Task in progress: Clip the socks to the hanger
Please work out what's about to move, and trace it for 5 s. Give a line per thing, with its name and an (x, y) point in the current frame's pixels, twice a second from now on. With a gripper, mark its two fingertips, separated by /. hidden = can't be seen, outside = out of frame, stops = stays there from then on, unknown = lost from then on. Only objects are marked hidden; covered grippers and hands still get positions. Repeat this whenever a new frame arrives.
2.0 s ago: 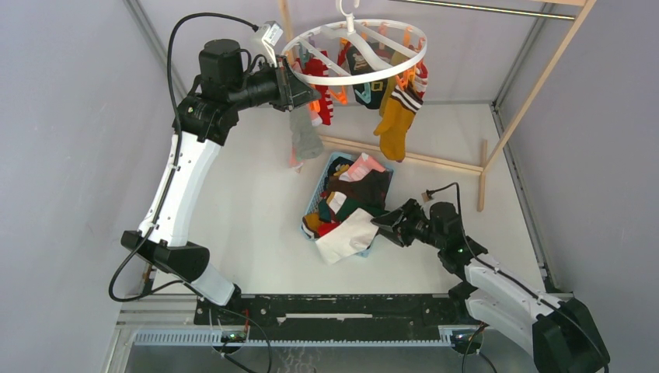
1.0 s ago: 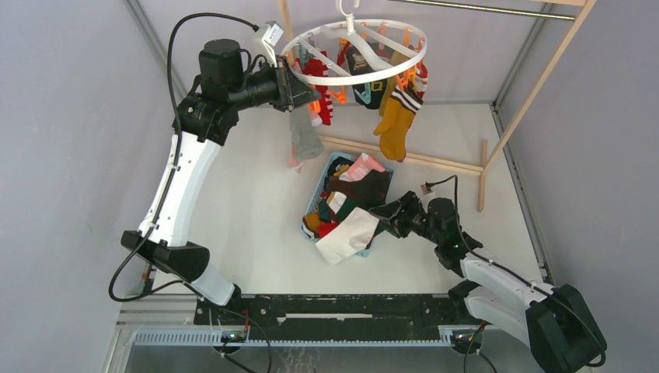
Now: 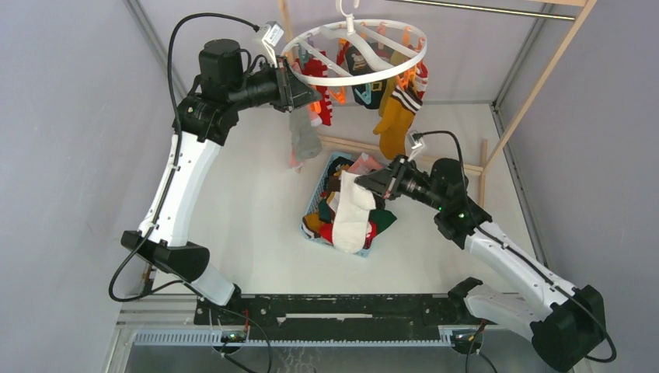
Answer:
white sock: (352, 211) (324, 170) (316, 157) (313, 153) (314, 150) (324, 140) (322, 145) (323, 146) (320, 143) (316, 140) (320, 137)
robot's left gripper: (320, 95)/(320, 95) (322, 96)/(322, 96) (324, 96)/(324, 96) (325, 97)/(325, 97) (326, 98)/(326, 98) (326, 100)/(326, 100) (326, 100)/(326, 100) (326, 100)/(326, 100) (326, 101)/(326, 101) (323, 100)/(330, 103) (315, 122)/(324, 126)
robot's right gripper: (356, 180)/(356, 180) (331, 152)/(331, 152) (323, 133)/(323, 133) (327, 124)/(327, 124) (329, 117)/(329, 117) (332, 116)/(332, 116) (332, 118)/(332, 118) (332, 115)/(332, 115) (331, 110)/(331, 110) stops

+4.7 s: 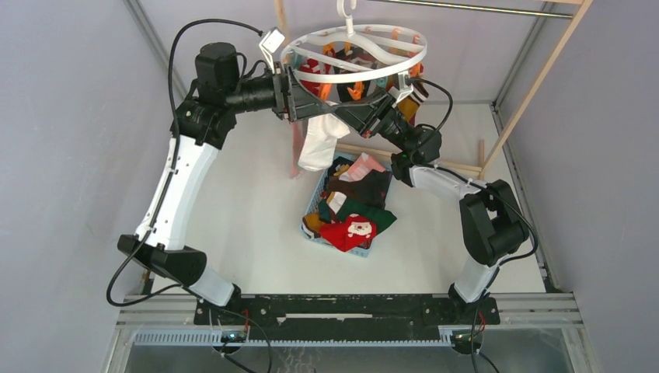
white sock: (320, 139) (320, 136) (319, 133) (318, 134) (317, 134) (316, 134) (317, 131) (314, 119) (309, 111) (308, 125) (301, 129)
robot's left gripper: (320, 103)/(330, 108) (317, 136)/(320, 137) (314, 133)/(314, 133) (312, 134)/(312, 134) (308, 135)/(308, 135) (306, 135)/(306, 135) (305, 135)/(305, 135) (297, 130)/(307, 133) (287, 115)/(301, 119) (301, 97)/(314, 100) (307, 93)/(320, 93)
robot's right gripper: (331, 105)/(331, 105) (332, 111)/(331, 108) (346, 118)/(352, 111) (355, 115)/(365, 111) (354, 108)/(357, 101) (359, 100)/(357, 94) (357, 94)/(355, 92) (355, 98)/(355, 97) (337, 102)/(337, 102) (321, 102)/(322, 101) (317, 101)/(317, 101)

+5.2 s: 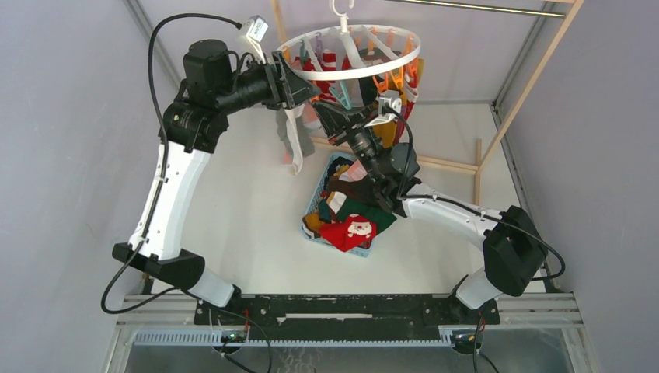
white sock: (295, 135) (299, 125) (293, 129) (294, 130) (297, 131) (321, 132) (313, 137) (312, 137) (313, 137) (313, 137) (318, 134)
robot's left gripper: (307, 89)/(320, 89) (309, 89)/(322, 89) (310, 85)/(315, 85) (310, 84)/(314, 84) (313, 85)/(317, 85) (315, 87)/(315, 87) (315, 108)/(315, 108) (313, 108)/(313, 108) (310, 108)/(310, 108) stops
robot's right gripper: (315, 102)/(315, 102) (312, 102)/(313, 102) (312, 101)/(313, 101) (302, 119)/(317, 108) (321, 120)/(327, 116) (318, 108)/(320, 106) (332, 132)/(348, 125) (327, 124)/(351, 113) (322, 114)/(348, 107) (329, 107)/(351, 101) (329, 100)/(351, 94)

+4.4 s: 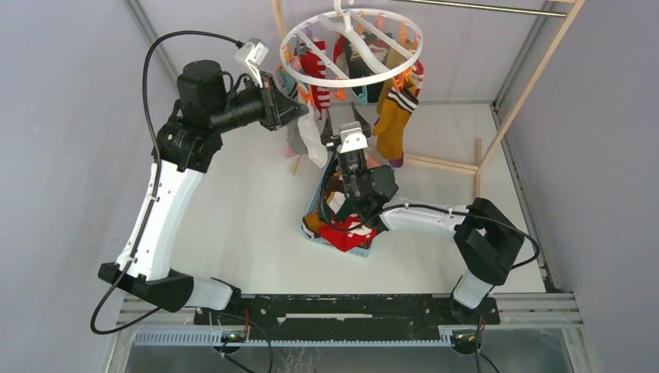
robot's left gripper: (308, 108)/(308, 108) (307, 108)/(307, 108) (304, 108)/(304, 108) (302, 108)/(302, 108) (303, 108)/(303, 108) (312, 105)/(317, 108) (321, 103)/(328, 110) (325, 107)/(332, 113) (331, 102)/(336, 108) (326, 108)/(333, 115) (328, 97)/(334, 104)
robot's right gripper: (329, 107)/(352, 102) (329, 101)/(351, 96) (336, 93)/(359, 88) (339, 93)/(343, 91) (335, 97)/(336, 97) (329, 108)/(329, 108) (325, 119)/(326, 119) (327, 120)/(327, 120) (324, 116)/(324, 116) stops

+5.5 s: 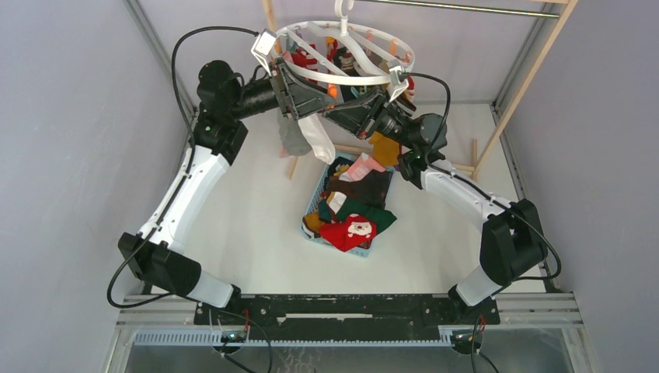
white sock: (315, 134) (308, 133) (315, 139) (302, 130) stops
red Santa sock: (348, 232) (348, 232) (348, 232) (348, 232) (348, 232) (345, 234) (350, 227) (355, 219) (349, 223) (333, 223) (338, 223)
robot's left gripper: (331, 93)/(335, 99) (335, 97)/(336, 99) (333, 94)/(335, 96) (325, 97)/(327, 97) (321, 96)/(324, 96) stops
robot's right gripper: (322, 112)/(322, 112) (319, 116)/(319, 116) (324, 142)/(334, 123) (348, 162)/(367, 144) (346, 210)/(362, 201) (344, 232)/(356, 224) (339, 203)/(339, 203) (366, 194)/(367, 194) (356, 193)/(357, 193) (331, 205)/(331, 204) (326, 203)/(326, 203)

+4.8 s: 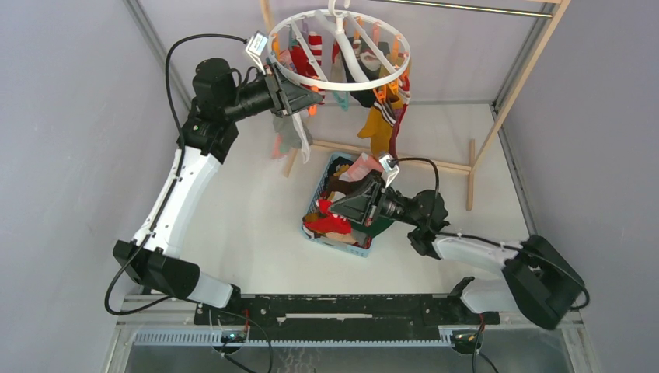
red Santa sock: (329, 221) (356, 229) (360, 235) (358, 240) (358, 238) (357, 235) (357, 235) (357, 235) (357, 236) (353, 232) (347, 227)
robot's right gripper: (328, 206)/(328, 206) (353, 207)/(354, 206) (354, 214)/(356, 211) (333, 218)/(354, 199) (361, 191)/(374, 193) (358, 208)/(369, 213) (363, 208)/(374, 213) (354, 205)/(362, 211) (352, 201)/(355, 205) (351, 199)/(351, 199) (336, 184)/(336, 184)

